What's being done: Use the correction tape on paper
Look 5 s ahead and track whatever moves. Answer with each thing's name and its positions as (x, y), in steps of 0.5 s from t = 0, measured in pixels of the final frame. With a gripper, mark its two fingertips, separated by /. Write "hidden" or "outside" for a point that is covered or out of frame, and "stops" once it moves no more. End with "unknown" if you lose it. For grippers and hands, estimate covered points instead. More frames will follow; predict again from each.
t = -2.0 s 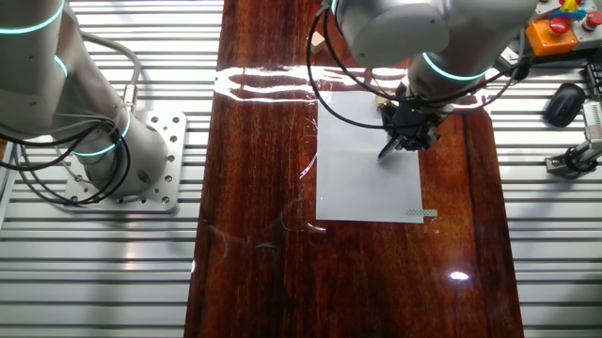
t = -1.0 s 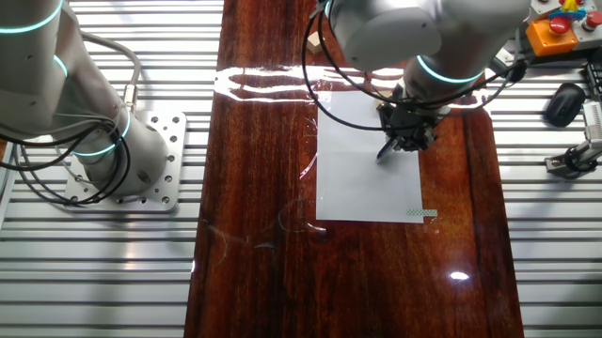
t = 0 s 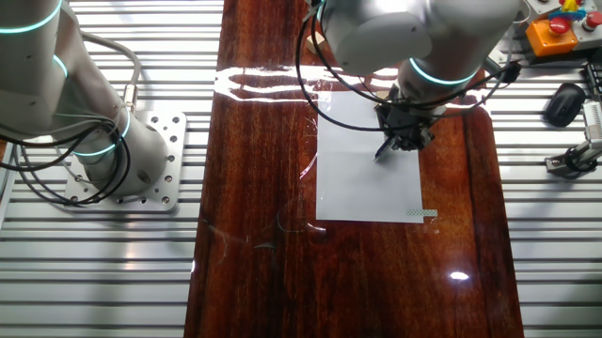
gripper: (390, 141)/(395, 146) (395, 137)/(400, 141) (396, 135)/(401, 139) (394, 141)/(398, 146) (390, 144)/(395, 148) (396, 138)/(401, 142) (397, 131)/(402, 136) (395, 138)/(399, 142) (391, 143)/(396, 148) (393, 138)/(398, 143) (398, 135)/(403, 139)

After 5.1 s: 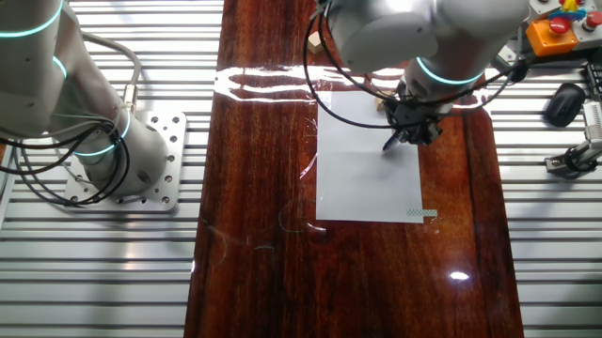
correction tape dispenser: (395, 136) (392, 139) (386, 143) (386, 142) (389, 139) (392, 136) (391, 138) (387, 141) (383, 143) stops
gripper: (398, 134)/(403, 139) (393, 139)/(398, 143) (387, 143)/(392, 147) (389, 142)/(393, 146) (394, 136)/(399, 140) (395, 134)/(400, 138) (394, 137)/(399, 141) (389, 140)/(394, 145) (386, 143)/(390, 147) stops

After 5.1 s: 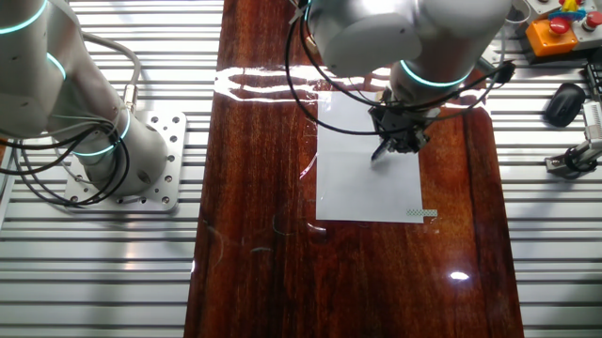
correction tape dispenser: (383, 145) (384, 144) (388, 142) (392, 138) (392, 137) (391, 138) (388, 139) (384, 139) stops
gripper: (386, 144)/(391, 148) (387, 143)/(392, 147) (388, 141)/(393, 145) (395, 136)/(400, 141) (394, 136)/(398, 141) (389, 140)/(394, 144) (388, 141)/(392, 145) (383, 141)/(387, 146) (379, 142)/(384, 146) (380, 142)/(385, 146) (376, 137)/(389, 150)

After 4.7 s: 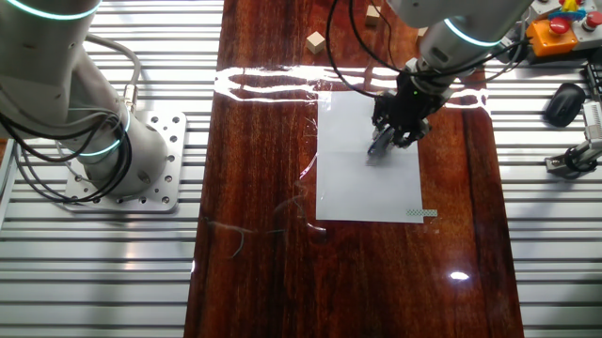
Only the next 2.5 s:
gripper: (378, 141)/(385, 147) (374, 132)/(393, 150) (376, 132)/(389, 145) (379, 139)/(393, 152) (395, 152)/(406, 163) (401, 158)/(401, 158)

